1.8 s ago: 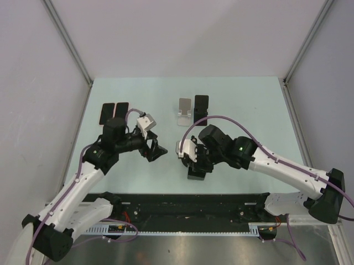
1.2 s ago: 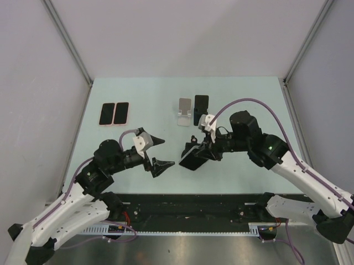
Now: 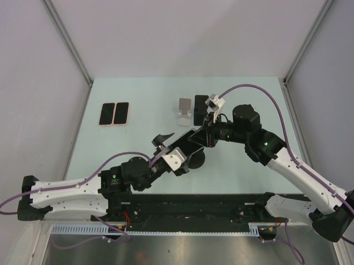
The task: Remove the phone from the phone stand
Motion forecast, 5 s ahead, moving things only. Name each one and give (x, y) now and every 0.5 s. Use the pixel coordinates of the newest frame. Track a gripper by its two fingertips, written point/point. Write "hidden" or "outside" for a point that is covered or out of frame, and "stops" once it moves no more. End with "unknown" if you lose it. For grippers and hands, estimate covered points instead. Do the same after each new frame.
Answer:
black phone with light edge: (185, 144) (185, 144) (185, 144) (185, 144) (174, 135) (154, 127) (142, 119) (139, 112) (138, 112) stops
robot's left gripper: (175, 134)/(191, 154) (178, 133)/(193, 152) (179, 134)/(194, 152) (180, 136)/(193, 152) (170, 132)/(184, 146) (144, 122)/(161, 129) (134, 112)/(150, 113) (134, 113)/(148, 113) (131, 113)/(144, 112) stops
robot's right gripper: (189, 137)/(190, 136) (188, 137)/(189, 136) (187, 137)/(188, 136) (187, 138)/(187, 137) (183, 138)/(192, 129) (208, 124)/(227, 116) (239, 133)/(261, 130) (241, 129)/(264, 127) stops

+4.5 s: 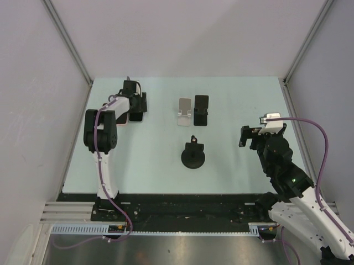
robot's left gripper: (131, 111)/(144, 111) (131, 113)/(144, 112) (131, 113)/(144, 112) (130, 113)/(145, 112) (128, 109)/(143, 108) (131, 107)/(147, 108) (130, 110)/(145, 112) (128, 111)/(143, 113) (127, 110)/(142, 113) (117, 95)/(136, 95) (104, 107)/(126, 104)
robot's right gripper: (242, 128)/(265, 127) (241, 129)/(264, 127) (241, 129)/(264, 127) (241, 129)/(264, 127) (241, 129)/(264, 127) (241, 129)/(264, 127) (241, 129)/(264, 127) (241, 129)/(263, 127) (240, 129)/(263, 127) (227, 131)/(248, 126) (191, 152)/(207, 144)

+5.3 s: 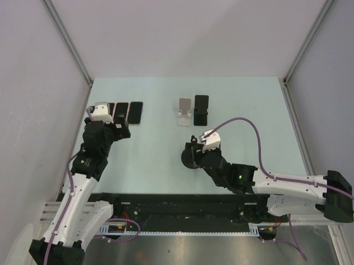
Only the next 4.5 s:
black round-base phone stand: (193, 153) (192, 151) (214, 129) (225, 115) (223, 113) (220, 110) stops
robot's left gripper: (106, 124)/(127, 122) (106, 125)/(127, 123) (108, 125)/(129, 124) (107, 125)/(129, 124) (107, 125)/(129, 124) (107, 125)/(129, 124) (96, 125)/(118, 123) (76, 141)/(96, 132) (78, 141)/(99, 131) (79, 139)/(100, 130)
robot's right gripper: (193, 150)/(206, 146) (204, 144)/(204, 144) (235, 121)/(235, 121) (236, 103)/(236, 103) (230, 101)/(231, 101) (227, 92)/(246, 91) (267, 95)/(291, 99) (280, 127)/(304, 134) (281, 129)/(304, 137) (280, 129)/(303, 137)

